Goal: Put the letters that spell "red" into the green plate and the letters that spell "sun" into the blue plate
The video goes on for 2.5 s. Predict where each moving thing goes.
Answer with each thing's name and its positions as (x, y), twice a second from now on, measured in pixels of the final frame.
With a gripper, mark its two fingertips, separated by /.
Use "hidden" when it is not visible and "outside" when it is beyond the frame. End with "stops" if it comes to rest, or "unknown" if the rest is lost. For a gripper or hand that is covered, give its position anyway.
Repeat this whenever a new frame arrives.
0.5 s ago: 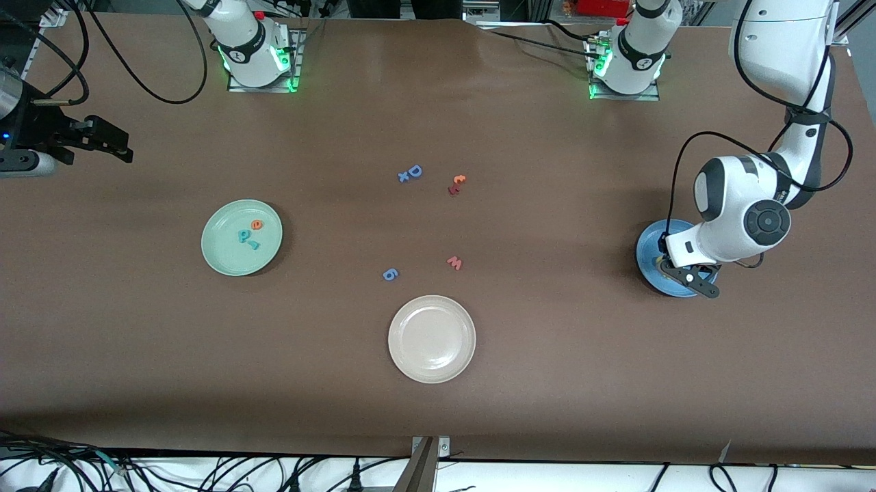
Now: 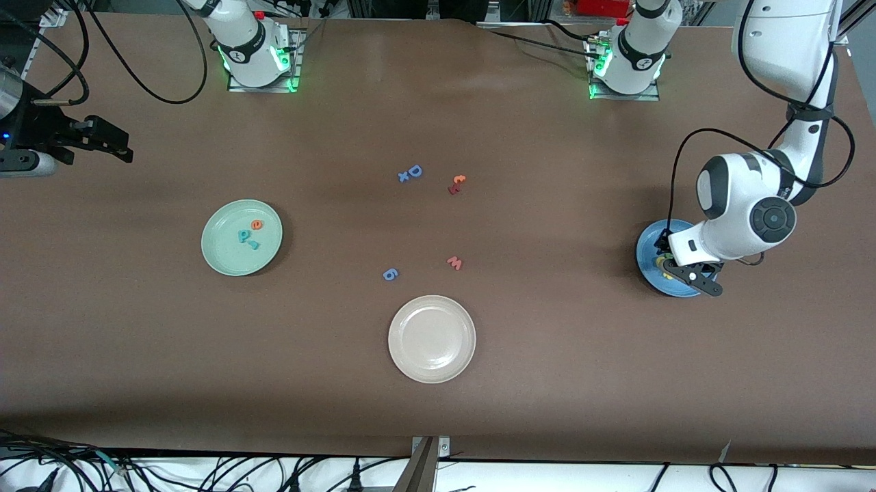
robot's left gripper: (658, 251)/(681, 263) (681, 231)/(724, 244) (720, 215)/(768, 221) (705, 212)/(753, 216) (711, 217)/(760, 221) (719, 223)/(769, 227)

